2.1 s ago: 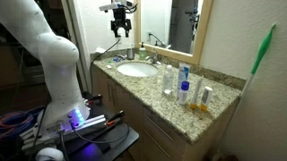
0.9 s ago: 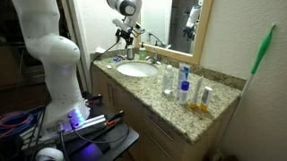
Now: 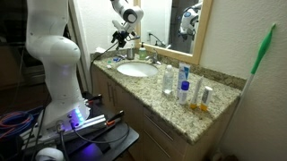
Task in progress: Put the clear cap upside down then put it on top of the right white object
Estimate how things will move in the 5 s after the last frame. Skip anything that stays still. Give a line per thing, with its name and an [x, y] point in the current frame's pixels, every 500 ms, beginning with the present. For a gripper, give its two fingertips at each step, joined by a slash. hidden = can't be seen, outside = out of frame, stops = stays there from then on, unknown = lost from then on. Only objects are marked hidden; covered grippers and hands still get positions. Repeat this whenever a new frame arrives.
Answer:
gripper: [117, 50]/[112, 43] [110, 48]/[107, 42] [107, 53]/[108, 48] [109, 56]/[110, 52] [110, 60]/[113, 56] [109, 62]/[112, 59] [110, 62]/[113, 58] [109, 64]/[112, 61] [110, 66]/[113, 62] stops

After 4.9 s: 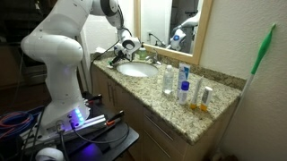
gripper: [110, 65]/[112, 63] [111, 65]/[112, 63] [110, 59]/[111, 59] [108, 50]/[109, 50] [109, 56]/[110, 56] [109, 54]/[110, 55] [111, 57]/[111, 57] [110, 59]/[109, 59] [110, 60]/[109, 61] stops

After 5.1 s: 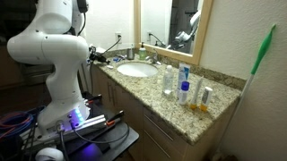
gripper: [109, 62]/[108, 63] [109, 62]/[108, 63] [108, 61]/[107, 61] [107, 63]/[106, 63] [107, 64]/[106, 63] [107, 64]/[105, 63] [106, 64]/[103, 62] [103, 65]/[99, 62] [103, 59]/[100, 54] [101, 58]/[98, 53] [101, 55]/[99, 50]

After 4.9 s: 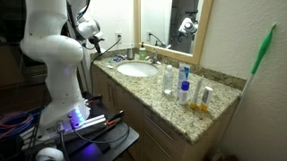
gripper: [101, 55]/[99, 49] [104, 58]/[105, 52] [105, 62]/[106, 56] [105, 61]/[107, 57] [105, 63]/[107, 59] [105, 65]/[107, 60] stops

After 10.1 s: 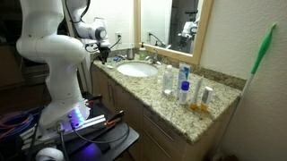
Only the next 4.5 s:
clear cap: [104, 63] [107, 63] [109, 64] [110, 65] stops
gripper: [104, 64]/[106, 62] [109, 63]/[111, 62] [109, 64]/[111, 63] [109, 66]/[111, 64] stops

